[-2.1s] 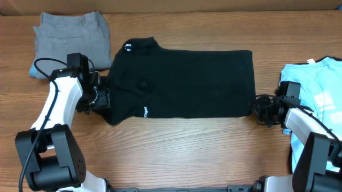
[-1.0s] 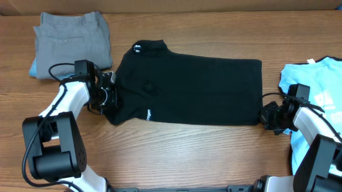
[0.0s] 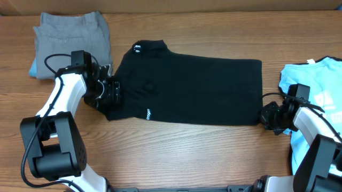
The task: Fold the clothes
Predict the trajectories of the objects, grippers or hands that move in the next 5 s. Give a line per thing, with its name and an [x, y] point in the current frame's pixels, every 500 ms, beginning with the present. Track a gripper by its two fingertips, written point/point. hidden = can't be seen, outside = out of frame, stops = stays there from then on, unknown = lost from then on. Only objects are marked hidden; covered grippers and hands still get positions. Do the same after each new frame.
black T-shirt: [180, 89] [180, 90] [178, 96] [174, 103] stops
robot's left gripper: [107, 99]/[122, 97] [107, 111]/[109, 110] [92, 124]/[98, 123] [97, 90]/[109, 87] [142, 94]/[154, 99] [143, 92]/[154, 95] [128, 49]/[147, 53] [118, 60]/[132, 61] [128, 64]/[132, 64] [129, 59]/[129, 59] [125, 50]/[126, 50]
robot's right gripper: [260, 120]/[260, 120] [260, 120]/[260, 120] [260, 134]/[261, 135] [265, 115]/[271, 122] [262, 104]/[268, 112] [256, 79]/[261, 84] [252, 59]/[261, 65] [250, 69]/[260, 76] [255, 67]/[265, 75] [262, 59]/[271, 65] [257, 62]/[267, 68]

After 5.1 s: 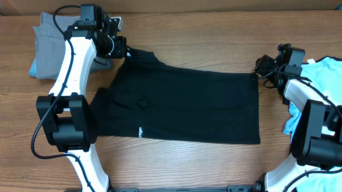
black T-shirt: [174, 102] [174, 103] [174, 103] [174, 105] [172, 112] [171, 115] stops
robot's left gripper: [125, 51]/[126, 51] [126, 54]/[126, 54] [126, 55]/[126, 55] [123, 65]/[123, 65] [119, 87]/[119, 87] [115, 98]/[115, 98] [114, 120]/[116, 120] [108, 123]/[119, 123] [135, 115]/[149, 118] [140, 117]/[149, 119] [152, 132]/[152, 132]
robot's right gripper: [257, 62]/[267, 67] [252, 71]/[261, 76] [252, 74]/[252, 75] [259, 71]/[259, 71] [267, 92]/[267, 92] [271, 108]/[271, 108] [273, 118]/[273, 118] [267, 118]/[279, 127] [263, 112]/[274, 121] stops

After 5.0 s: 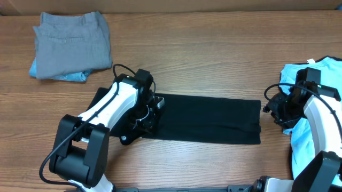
robot's left gripper: [152, 132]/[152, 132] [155, 134]/[160, 135] [152, 128]/[153, 128] [110, 111]/[122, 109] [106, 107]/[121, 104] [117, 109]/[118, 109] [107, 102]/[120, 99] [110, 112]/[119, 110] [116, 115]/[119, 115] [112, 116]/[122, 114] [118, 123]/[120, 123]
robot's right gripper: [263, 111]/[274, 121] [264, 110]/[274, 120] [262, 109]/[273, 120] [255, 123]/[259, 126] [263, 132]/[263, 132] stops

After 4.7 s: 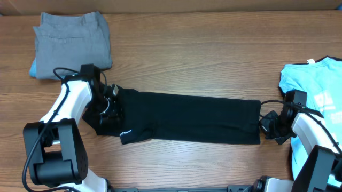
black T-shirt: [169, 117] [169, 117] [169, 117] [170, 116] [170, 116] [170, 116] [163, 116] [148, 116] [148, 116] [153, 115] [184, 108]
robot's left gripper: [113, 120]/[123, 118] [114, 124]/[123, 123] [119, 122]/[120, 122] [115, 108]/[115, 108] [106, 111]/[119, 109] [123, 96]/[123, 96] [105, 113]/[105, 113] [89, 114]/[91, 113] [91, 114]/[93, 113] [93, 114]/[95, 113] [99, 92]/[105, 89]
robot's right gripper: [263, 132]/[263, 132] [263, 132]/[263, 132] [263, 132]/[263, 132] [263, 132]/[263, 132] [260, 130]/[262, 132] [258, 116]/[262, 121] [259, 112]/[265, 119] [238, 116]/[248, 123] [218, 118]/[226, 122] [228, 122]/[228, 123] [262, 92]/[263, 92]

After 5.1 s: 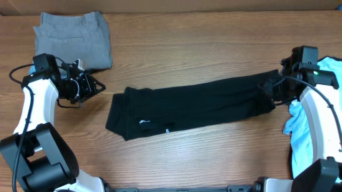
black T-shirt: [190, 106] [180, 108] [169, 109] [163, 110] [163, 110] [163, 110] [163, 110] [164, 110] [167, 110] [171, 110] [161, 108]
robot's left gripper: [99, 91]/[105, 87] [100, 92]/[106, 88] [100, 92]/[106, 88] [96, 99]/[105, 93] [92, 101]/[103, 95] [91, 104]/[104, 97] [95, 115]/[110, 107] [95, 116]/[113, 107] [111, 114]/[129, 109] [126, 111]/[137, 110] [136, 114]/[136, 114]
robot's right gripper: [261, 90]/[262, 90] [213, 86]/[213, 86] [182, 100]/[183, 100] [173, 99]/[180, 100] [187, 106]/[188, 106] [164, 120]/[164, 120] [190, 99]/[192, 99] [191, 106]/[193, 106] stops

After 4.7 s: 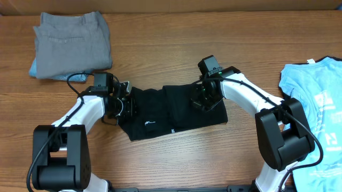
black T-shirt: [172, 110] [154, 107] [136, 103] [157, 106] [162, 109] stops
robot's left gripper: [131, 112]/[139, 111] [127, 120]/[127, 120] [105, 91]/[105, 91] [146, 92]/[146, 92] [161, 95]/[164, 95] [168, 104]/[182, 107] [157, 97]/[172, 98] [140, 91]/[147, 90] [142, 108]/[153, 108] [140, 107]/[156, 106] [140, 107]/[156, 106]
robot's right gripper: [191, 107]/[192, 107] [191, 108]/[192, 109] [199, 103]/[201, 103] [200, 103]/[201, 104] [200, 104]/[202, 106] [200, 104]/[202, 106] [200, 104]/[203, 106] [188, 85]/[199, 87] [192, 87]/[192, 87] [193, 86]/[202, 90] [184, 92]/[188, 93]

